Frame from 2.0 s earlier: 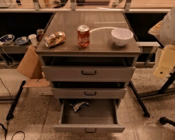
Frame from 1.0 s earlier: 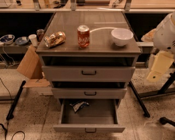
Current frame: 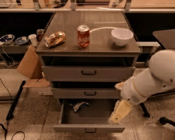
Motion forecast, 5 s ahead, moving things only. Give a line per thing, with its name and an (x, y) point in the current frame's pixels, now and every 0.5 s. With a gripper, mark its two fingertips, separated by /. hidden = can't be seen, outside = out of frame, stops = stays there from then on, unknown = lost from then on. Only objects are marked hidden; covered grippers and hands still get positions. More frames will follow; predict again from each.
robot gripper: (111, 122)/(115, 86) (97, 128)/(108, 100) (86, 133)/(101, 113) (85, 129)/(99, 112) (83, 120)/(97, 109) (77, 113)/(93, 107) (71, 112)/(88, 107) (68, 109)/(85, 107) (66, 108)/(84, 106) (64, 106)/(82, 105) (65, 103)/(83, 104)

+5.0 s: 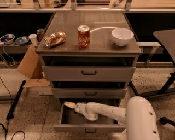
blue chip bag: (80, 106) (80, 106) (80, 106) (80, 106) hidden hidden (79, 107) (81, 107) (83, 108) (84, 109) (85, 109)
robot gripper: (65, 103)/(83, 104) (66, 102)/(84, 104) (68, 102)/(84, 104) (68, 104)/(85, 105) (68, 105)/(84, 106) (70, 106)/(82, 107) (75, 107)/(78, 107) (77, 108)/(79, 108) (80, 110)/(83, 109) (81, 110)/(84, 110) (81, 111)/(84, 110)

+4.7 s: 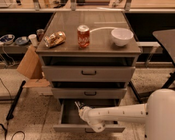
blue chip bag: (85, 109) (85, 109) (86, 109) (88, 108) (91, 102) (90, 89) (92, 79) (95, 73) (100, 69) (110, 48) (106, 26)
robot gripper: (81, 111)/(84, 110) (81, 112)/(84, 111) (82, 113)/(86, 111) (83, 111)/(87, 110) (85, 105)/(89, 104) (84, 92)/(88, 91) (85, 82)/(90, 81) (88, 76)/(93, 75) (91, 72)/(96, 72) (99, 51)/(105, 50) (95, 30)/(101, 29)

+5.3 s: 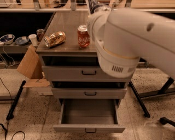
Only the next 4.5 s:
blue chip bag: (100, 10) hidden hidden hidden hidden (84, 9) (84, 14) (84, 17) (84, 18) (82, 26)
robot gripper: (91, 16)/(96, 14) outside outside outside outside (76, 6)/(81, 5) (76, 11)/(81, 10) (76, 14)/(81, 12) (76, 15)/(82, 13) (69, 20)/(87, 12)

